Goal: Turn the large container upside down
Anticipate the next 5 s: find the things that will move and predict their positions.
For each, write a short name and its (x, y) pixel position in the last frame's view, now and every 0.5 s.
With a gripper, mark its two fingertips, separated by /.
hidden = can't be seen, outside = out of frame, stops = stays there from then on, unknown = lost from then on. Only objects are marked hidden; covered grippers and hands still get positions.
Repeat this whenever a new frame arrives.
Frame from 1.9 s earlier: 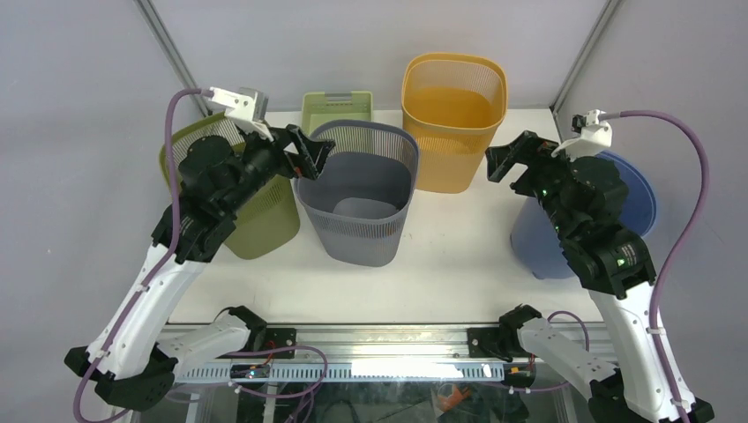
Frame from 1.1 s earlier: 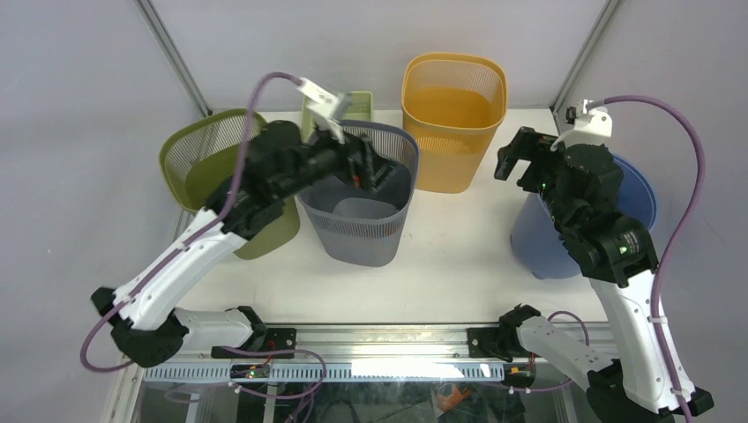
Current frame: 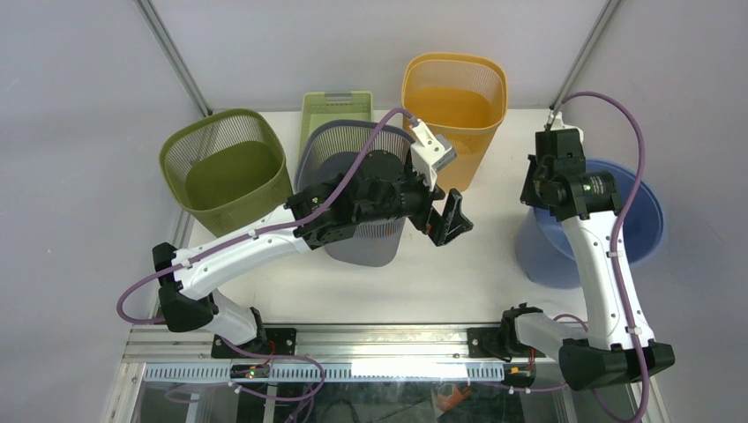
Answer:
blue bucket: (588, 223) (531, 216) (499, 208) (492, 211) (482, 211) (472, 211) (465, 212) (472, 212) stops
grey slotted bin: (356, 192) (356, 192) (356, 192) (343, 189) (329, 188) (316, 186) (305, 185) (305, 185) (304, 185) (298, 181) (294, 179)
olive green slotted bin: (230, 182) (230, 182) (230, 182) (227, 181) (216, 178) (205, 175) (195, 173) (195, 173) (195, 173) (190, 172) (186, 172)
robot's left gripper: (445, 195)/(472, 224) (444, 207)/(471, 236) (450, 222)/(477, 249) (419, 219)/(450, 240) (386, 204)/(420, 215) (390, 198)/(424, 209) (406, 196)/(440, 205) (412, 200)/(445, 209) (401, 211)/(434, 217) (390, 205)/(419, 206) (410, 205)/(436, 208)
robot's right gripper: (534, 196)/(535, 196) (508, 179)/(509, 179) (508, 174)/(508, 175) (519, 180)/(519, 180) (504, 197)/(505, 198) (505, 202)/(529, 217) (519, 203)/(533, 210) (529, 210)/(529, 210) (530, 209)/(530, 209) (529, 207)/(529, 208) (522, 207)/(535, 212)

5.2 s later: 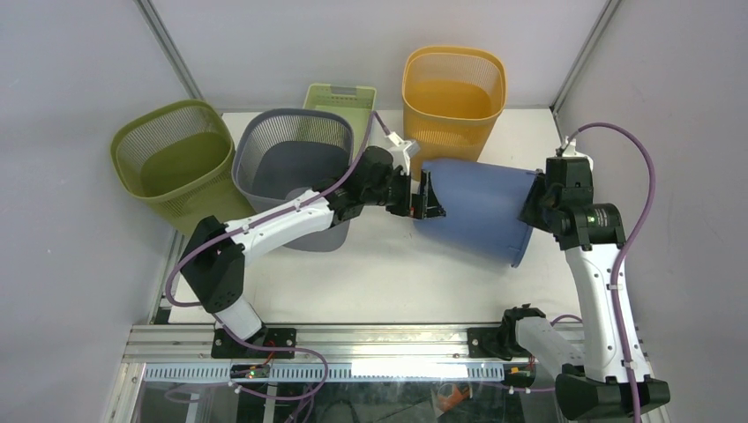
robot's left gripper: (420, 209)/(445, 213) (431, 199)/(459, 206) (418, 168)/(450, 170) (409, 173)/(440, 172) (414, 174)/(443, 171) (425, 165)/(448, 154) (428, 165)/(458, 164) (428, 181)/(464, 189) (409, 191)/(444, 194) (420, 199)/(452, 204) (427, 208)/(458, 215)
robot's right gripper: (527, 213)/(539, 217) (536, 209)/(565, 220) (535, 190)/(554, 196) (543, 191)/(549, 193) (546, 192)/(546, 193) (544, 194)/(544, 194) (542, 193)/(543, 194) (541, 194)/(542, 194) (541, 194)/(541, 195) (535, 195)/(546, 199) (546, 201)/(557, 205)

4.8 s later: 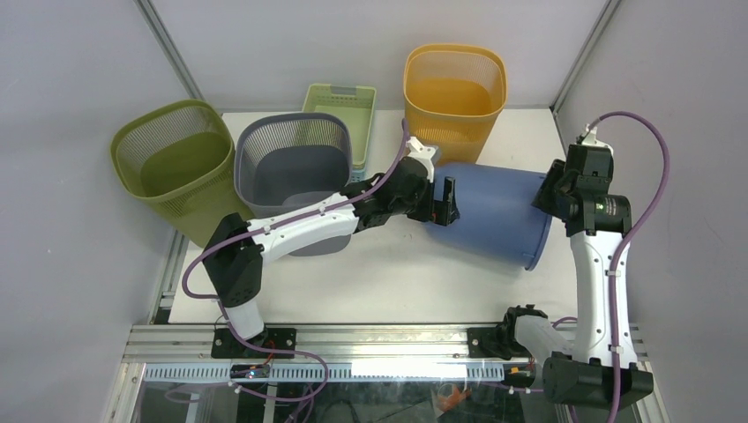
blue bucket: (490, 214) (491, 213) (492, 213) (501, 217) (507, 214) (489, 200) (485, 210) (487, 217) (489, 223) (543, 194) (557, 188)
robot's left gripper: (427, 208)/(459, 215) (415, 210)/(445, 216) (424, 220)/(451, 227) (433, 222)/(459, 228) (449, 212)/(474, 217) (483, 189)/(502, 197) (499, 202)/(515, 213) (466, 178)/(490, 187) (441, 242)/(466, 258) (509, 199)/(535, 216) (438, 229)/(462, 249)
robot's right gripper: (541, 199)/(555, 205) (552, 201)/(556, 203) (553, 201)/(557, 202) (564, 202)/(568, 203) (582, 200)/(585, 202) (564, 203)/(566, 206) (537, 226)/(546, 238) (568, 172)/(591, 200) (535, 141)/(566, 162) (544, 156)/(581, 177) (535, 219)/(564, 250)

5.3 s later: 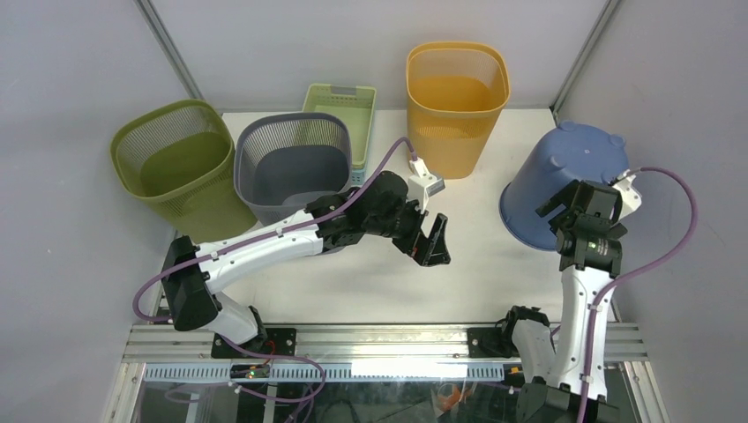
blue bucket: (563, 186) (561, 142) (561, 131) (559, 124) stops
orange slotted bin: (456, 109) (456, 109) (456, 109) (456, 109) (456, 109) (456, 109) (462, 112) (476, 142) (482, 173) (482, 183) (483, 185)
robot's left gripper: (425, 240)/(450, 259) (426, 236)/(450, 255) (426, 209)/(454, 231) (421, 141)/(456, 161) (402, 73)/(440, 78) (400, 88)/(434, 87) (409, 97)/(424, 97) (422, 108)/(423, 108) (429, 130)/(430, 131) (425, 134)/(457, 143) (406, 110)/(443, 118)
robot's right gripper: (551, 209)/(579, 237) (527, 141)/(554, 157) (540, 142)/(568, 163) (538, 137)/(563, 158) (529, 159)/(559, 181) (519, 188)/(551, 208) (517, 193)/(549, 212) (529, 180)/(563, 201) (511, 176)/(545, 181) (491, 180)/(519, 188) (447, 192)/(477, 190)

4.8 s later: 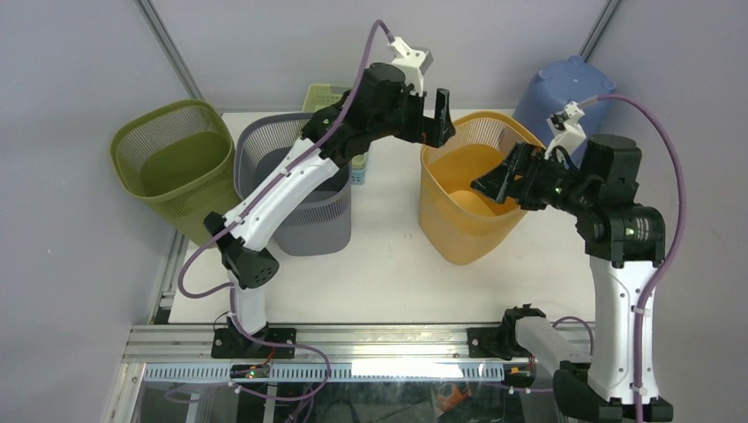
orange slotted bin: (483, 185) (483, 185) (485, 190) (453, 180) (448, 209) (446, 219) (447, 221) (447, 224) (448, 224) (450, 219) (458, 216)
robot's left gripper: (418, 121)/(454, 131) (369, 114)/(406, 118) (362, 133)/(399, 138) (356, 132)/(391, 139) (378, 146)/(411, 154) (391, 161)/(422, 169) (394, 162)/(426, 170) (423, 172)/(452, 184) (419, 151)/(448, 162) (388, 143)/(419, 149) (390, 152)/(419, 158)
robot's right gripper: (473, 182)/(501, 187) (423, 208)/(455, 199) (442, 192)/(443, 192) (472, 153)/(472, 154) (482, 189)/(484, 198) (507, 212)/(523, 231) (501, 215)/(518, 227) (523, 231)/(541, 242) (494, 212)/(519, 229) (489, 227)/(496, 232) (506, 221)/(508, 223)

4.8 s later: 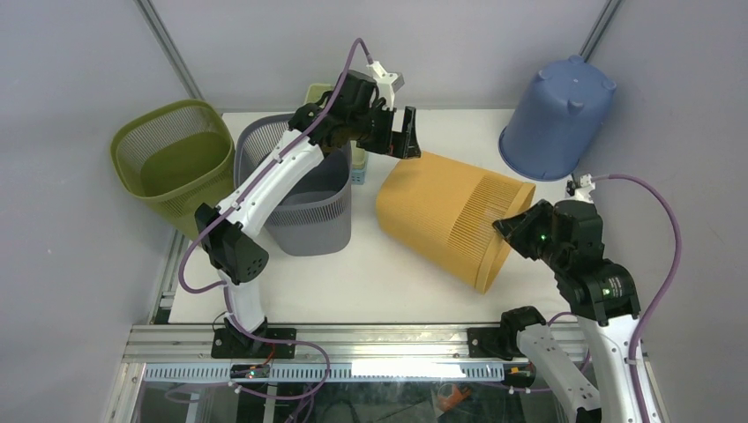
orange slotted bin: (453, 217) (464, 214) (470, 213) (461, 207) (445, 180) (439, 158) (446, 156) (457, 166) (460, 169) (460, 158) (462, 125)
robot's left gripper: (389, 148)/(419, 154) (388, 163)/(418, 169) (398, 175)/(425, 180) (406, 173)/(433, 177) (392, 133)/(420, 135) (396, 105)/(424, 107) (428, 99)/(452, 102) (474, 154)/(495, 161) (461, 152)/(483, 161) (389, 126)/(419, 144) (369, 145)/(403, 159)
robot's right gripper: (499, 223)/(501, 225) (512, 223)/(527, 234) (523, 226)/(534, 234) (509, 227)/(510, 228) (480, 204)/(480, 204) (471, 199)/(471, 199) (471, 217)/(471, 218) (466, 234)/(473, 256) (464, 233)/(481, 251) (414, 213)/(431, 229) (431, 146)/(446, 168)

